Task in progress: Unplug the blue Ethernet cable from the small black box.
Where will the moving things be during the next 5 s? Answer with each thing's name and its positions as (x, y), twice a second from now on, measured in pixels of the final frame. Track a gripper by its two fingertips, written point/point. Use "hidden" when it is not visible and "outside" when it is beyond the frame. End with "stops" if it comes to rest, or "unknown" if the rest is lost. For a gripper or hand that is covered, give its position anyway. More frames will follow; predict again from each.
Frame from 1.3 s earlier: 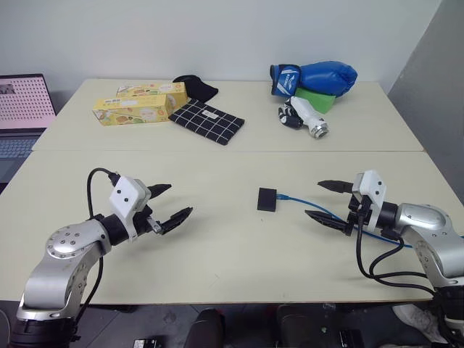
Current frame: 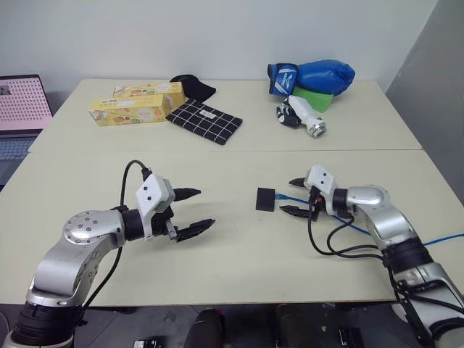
small black box: (267, 199) (266, 200) (254, 200) (233, 200) (230, 201) (228, 202) (230, 207) (229, 210) (229, 211) (230, 214) (231, 216)
blue Ethernet cable: (367, 233) (368, 233) (358, 227) (340, 218) (338, 219) (336, 219) (341, 221) stops
left gripper: (202, 191)/(215, 220) (203, 194)/(217, 219) (211, 196)/(224, 216) (225, 195)/(232, 210) (227, 198)/(233, 210) (230, 200)/(233, 209) (232, 205)/(234, 213) (231, 207)/(233, 215) (231, 208)/(233, 216) (232, 212)/(233, 220) (233, 213)/(234, 223)
right gripper: (289, 183)/(279, 207) (282, 189)/(279, 202) (267, 190)/(268, 195) (247, 185)/(249, 192) (249, 183)/(250, 195) (250, 182)/(251, 199) (243, 189)/(242, 204) (244, 196)/(243, 210) (244, 199)/(242, 213) (244, 202)/(242, 215) (244, 205)/(243, 219)

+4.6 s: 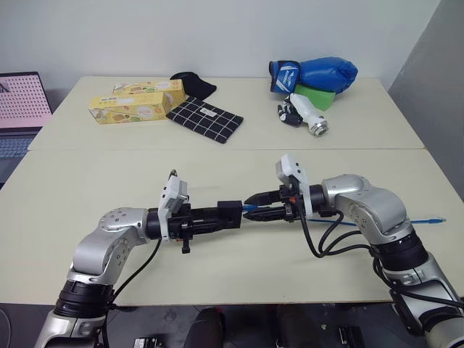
small black box: (230, 215) (230, 216) (230, 219) (230, 220) (231, 226) (217, 221) (212, 202) (194, 177) (138, 166) (129, 179) (128, 180)
blue Ethernet cable: (343, 223) (344, 223) (344, 224) (344, 225) (346, 225) (360, 221) (365, 221) (370, 221) stops
left gripper: (232, 212)/(233, 221) (233, 214)/(234, 223) (232, 216)/(233, 225) (232, 217)/(233, 227) (233, 224)/(234, 233) (218, 220)/(220, 228) (214, 201)/(217, 209) (195, 176)/(200, 183) (135, 165)/(145, 169) (123, 180)/(138, 182) (114, 193)/(143, 198)
right gripper: (244, 202)/(242, 215) (244, 206)/(243, 219) (244, 208)/(243, 220) (246, 212)/(244, 219) (249, 217)/(247, 224) (266, 199)/(265, 203) (292, 174)/(290, 179) (310, 157)/(300, 168) (261, 174)/(254, 197) (252, 182)/(245, 206) (264, 183)/(256, 205)

